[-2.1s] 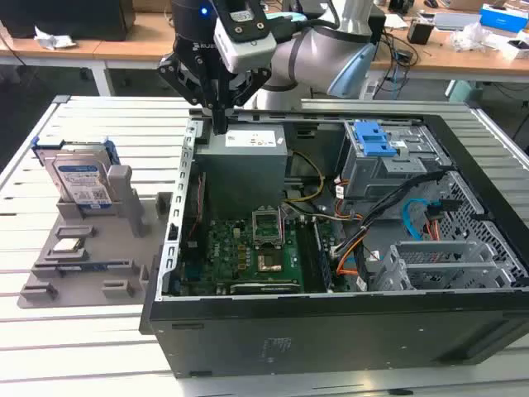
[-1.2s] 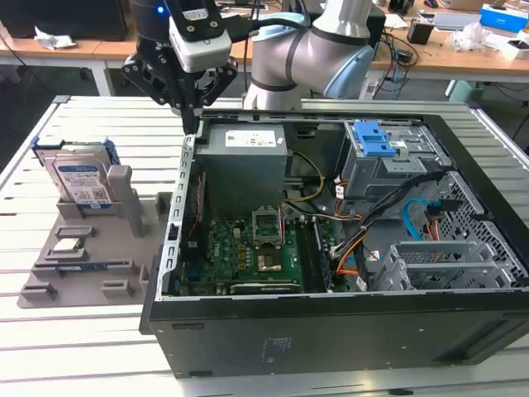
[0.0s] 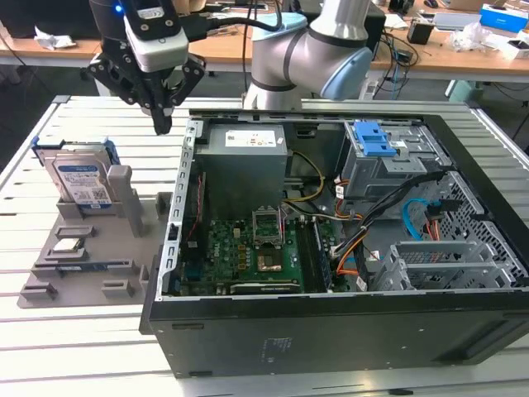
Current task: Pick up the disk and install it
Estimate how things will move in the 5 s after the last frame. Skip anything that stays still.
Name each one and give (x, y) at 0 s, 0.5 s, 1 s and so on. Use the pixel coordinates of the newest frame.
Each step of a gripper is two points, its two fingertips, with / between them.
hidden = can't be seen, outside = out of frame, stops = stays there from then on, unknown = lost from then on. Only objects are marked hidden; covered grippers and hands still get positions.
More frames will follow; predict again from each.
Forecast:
gripper: (167, 129)/(166, 129) (155, 129)/(154, 129) (145, 129)/(144, 129) (136, 129)/(136, 129) (126, 129)/(125, 129) (117, 129)/(117, 129) (109, 129)/(109, 129) (100, 129)/(100, 129) (90, 129)/(89, 129) (79, 129)/(78, 129) (70, 129)/(69, 129)

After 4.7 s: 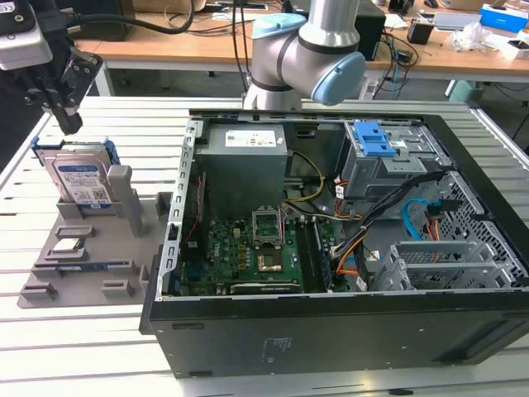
gripper: (76, 129)/(76, 129) (66, 129)/(65, 129) (58, 129)/(57, 129) (49, 129)/(48, 129) (43, 129)/(43, 129) (36, 129)/(35, 129) (29, 128)/(28, 128) (21, 127)/(21, 127) stops

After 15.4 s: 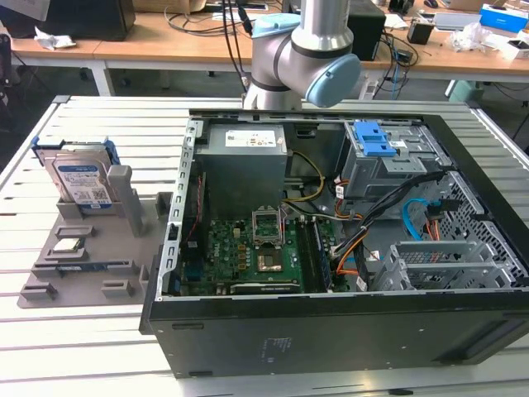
gripper: (7, 128)/(7, 128) (7, 128)/(7, 128) (14, 118)/outside (17, 112)/outside (19, 109)/outside (24, 104)/(2, 129) (27, 101)/(5, 125) (30, 103)/(9, 128) (37, 113)/(17, 138) (45, 122)/(27, 146) (52, 127)/(36, 151)

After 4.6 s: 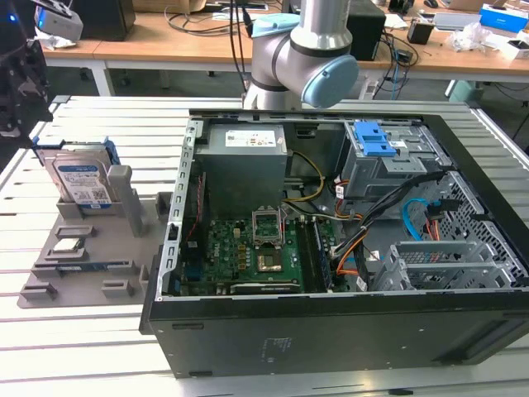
gripper: (46, 123)/(29, 147) (54, 128)/(39, 152) (61, 132)/(46, 156) (65, 137)/(51, 161) (70, 142)/(57, 166) (74, 147)/(63, 171) (80, 153)/(69, 177) (81, 156)/(70, 180) (80, 160)/(72, 178) stops

